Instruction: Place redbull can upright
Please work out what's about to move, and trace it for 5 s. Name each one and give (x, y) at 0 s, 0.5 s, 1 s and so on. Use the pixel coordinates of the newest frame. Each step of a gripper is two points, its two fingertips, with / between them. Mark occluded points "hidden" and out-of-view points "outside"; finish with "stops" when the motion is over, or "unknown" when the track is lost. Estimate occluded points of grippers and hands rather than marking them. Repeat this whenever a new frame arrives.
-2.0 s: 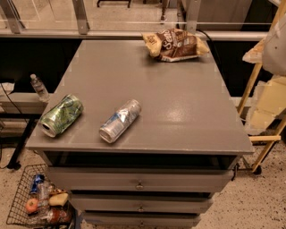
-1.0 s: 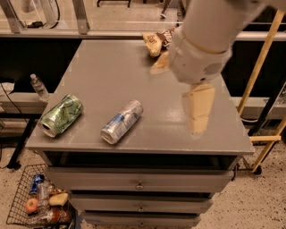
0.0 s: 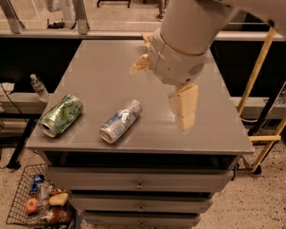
blue and silver Red Bull can: (121, 122) (121, 121) (118, 120) (120, 121) (119, 121) (117, 120) (114, 120) (109, 106) (104, 92) (100, 78) (100, 63)
robot gripper: (130, 72)/(185, 132) (104, 82)/(166, 124) (91, 87)/(155, 117) (89, 90)/(150, 115) (93, 95)/(146, 117) (101, 101)/(141, 118) (110, 106)/(132, 117) (103, 92)/(126, 103) (96, 78)/(120, 89) (90, 63)/(115, 74) (87, 49)/(112, 56)

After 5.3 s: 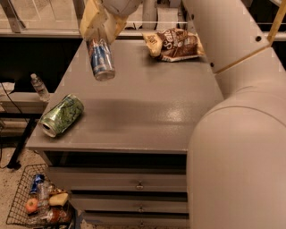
blue and silver Red Bull can: (100, 54) (107, 41) (105, 40) (119, 40) (133, 39) (146, 42) (155, 46) (159, 52) (160, 55) (160, 59) (160, 66)
robot gripper: (84, 39)/(109, 43) (90, 27)/(115, 27) (88, 25)/(111, 26) (101, 26)/(122, 24) (114, 27)/(132, 21) (130, 30)/(144, 23) (141, 35)/(151, 26) (147, 42)/(155, 31) (149, 45)/(156, 34) (150, 50)/(157, 38) (151, 59)/(158, 46)

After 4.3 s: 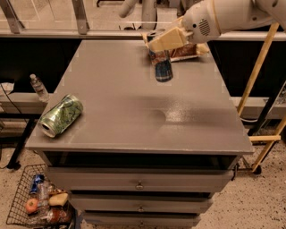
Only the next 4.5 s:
blue and silver Red Bull can: (160, 56) (160, 64) (159, 71) (159, 77) (158, 80) (158, 80) (157, 81) stops
robot gripper: (149, 47)/(156, 35) (150, 56)/(158, 43) (152, 65)/(159, 51) (152, 73)/(160, 58) (151, 76)/(160, 61) (151, 77)/(159, 62) (150, 77)/(159, 62) (149, 85)/(163, 60) (152, 90)/(169, 57) (153, 93)/(172, 55)

